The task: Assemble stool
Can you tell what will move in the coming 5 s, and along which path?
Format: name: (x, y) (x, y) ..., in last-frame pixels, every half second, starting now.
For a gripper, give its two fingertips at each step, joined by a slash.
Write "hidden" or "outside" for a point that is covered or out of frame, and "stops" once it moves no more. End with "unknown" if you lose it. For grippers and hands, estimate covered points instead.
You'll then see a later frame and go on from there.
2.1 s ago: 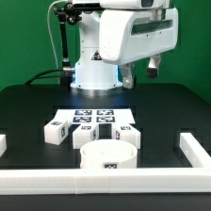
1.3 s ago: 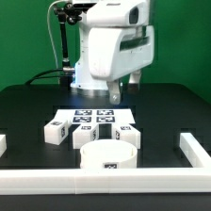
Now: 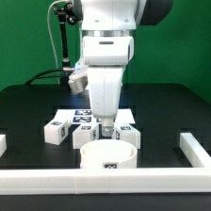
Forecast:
round white stool seat: (109, 157) (109, 157) (108, 157) (107, 157) (106, 159) (111, 159) (136, 160) (150, 161) (164, 161) stops
gripper: (107, 133)/(109, 121) (106, 146)/(107, 132) (106, 154)/(106, 138) (105, 152)/(105, 142) (105, 147)/(105, 146) (106, 147)/(106, 146) (133, 149)/(133, 148) (157, 150)/(157, 149) (167, 150)/(167, 149) (165, 155)/(167, 145) (163, 133)/(166, 120)

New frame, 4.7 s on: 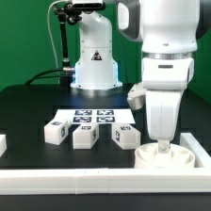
gripper: (164, 150)/(167, 136) (149, 124)/(154, 113) (134, 121)/(143, 110) (115, 122)/(139, 115) (112, 122)/(142, 117) (113, 123)/(147, 121) (111, 124)/(144, 122) (111, 122)/(144, 119) (110, 123)/(143, 119) (112, 134)/(144, 131) (114, 144)/(146, 141)

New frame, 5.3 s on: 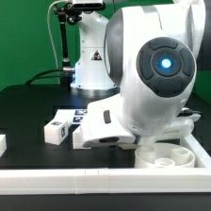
white stool leg with tags: (126, 136) (127, 135) (132, 120) (135, 109) (140, 114) (141, 123) (140, 123) (139, 116) (145, 116) (151, 117) (165, 121)
gripper: (115, 145)/(145, 142) (123, 145)/(139, 143) (125, 134)/(141, 131) (128, 119)/(144, 115) (133, 121)/(152, 118) (134, 122)/(153, 118) (131, 117)/(152, 115) (130, 108)/(151, 106) (135, 103)/(156, 102) (139, 101)/(160, 101) (165, 106)/(185, 106)

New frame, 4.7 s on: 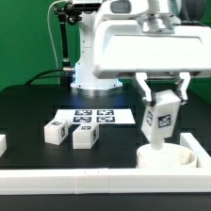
round white stool seat: (167, 160) (167, 160) (165, 160) (164, 159) (164, 159) (163, 159) stops
white stool leg with tags: (161, 119) (168, 123) (173, 131) (174, 134) (173, 135) (172, 135) (170, 137) (170, 139) (170, 140) stops
gripper: (153, 104)/(174, 103) (164, 106)/(184, 106) (166, 115)/(185, 115) (170, 118)/(189, 117) (168, 118)/(187, 118) (167, 118)/(186, 118) (165, 121)/(184, 121) (165, 125)/(184, 124) (165, 125)/(184, 125) (153, 128)/(190, 127) (154, 112)/(193, 111)

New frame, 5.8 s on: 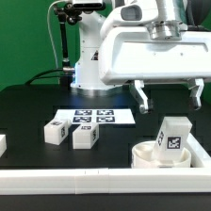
white stool leg with tags: (171, 142) (171, 142) (171, 142) (171, 142) (171, 142) (171, 142) (170, 141) (168, 141) (170, 141) (172, 142) (178, 142)
gripper: (153, 112)/(190, 110) (162, 113)/(198, 107) (164, 116)/(193, 109) (167, 119)/(181, 112) (178, 124)/(171, 115) (176, 133)/(167, 122) (173, 130)/(169, 125) (167, 130)/(171, 125) (163, 130)/(174, 126) (160, 130)/(178, 127) (165, 130)/(188, 128)

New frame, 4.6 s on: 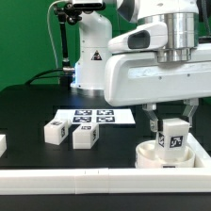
white stool leg with tags: (172, 142) (179, 142) (180, 142) stops
gripper: (161, 130)/(180, 127) (167, 130)/(189, 129) (171, 129)/(192, 129) (173, 128)/(188, 130) (172, 125)/(191, 127) (168, 112)/(201, 112) (168, 113)/(209, 111) (168, 114)/outside (172, 115)/(202, 109) (176, 115)/(194, 109) (182, 121)/(181, 113)

